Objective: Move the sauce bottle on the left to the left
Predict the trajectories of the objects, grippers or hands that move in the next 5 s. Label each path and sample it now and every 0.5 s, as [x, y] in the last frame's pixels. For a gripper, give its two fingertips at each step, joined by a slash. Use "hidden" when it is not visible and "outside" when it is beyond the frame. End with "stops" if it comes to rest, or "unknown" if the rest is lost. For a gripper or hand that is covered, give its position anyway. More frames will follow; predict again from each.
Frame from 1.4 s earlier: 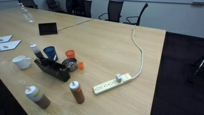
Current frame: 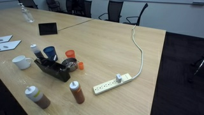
black robot gripper: outside outside outside [13, 81]/[5, 78] [18, 83]/[10, 79] [23, 85]/[14, 80] [28, 93]/[19, 86] [30, 96]/[21, 89] [29, 98]/[22, 89] [36, 99]/[28, 89] [42, 96]/[30, 90]

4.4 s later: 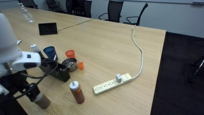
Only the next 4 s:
brown sauce squeeze bottle with yellow label: [38, 97] [39, 97] [39, 97] [39, 96] [35, 92] [26, 86] [18, 82] [22, 80] [24, 79]
black robot gripper: [34, 99]/[27, 89] [41, 97]/[30, 89] [46, 95]/[32, 90] [44, 93]/[33, 90] [41, 89]/[29, 85] [32, 82]/[20, 79] [23, 78]/[10, 75] [27, 75]/[13, 73] [32, 75]/[17, 72]

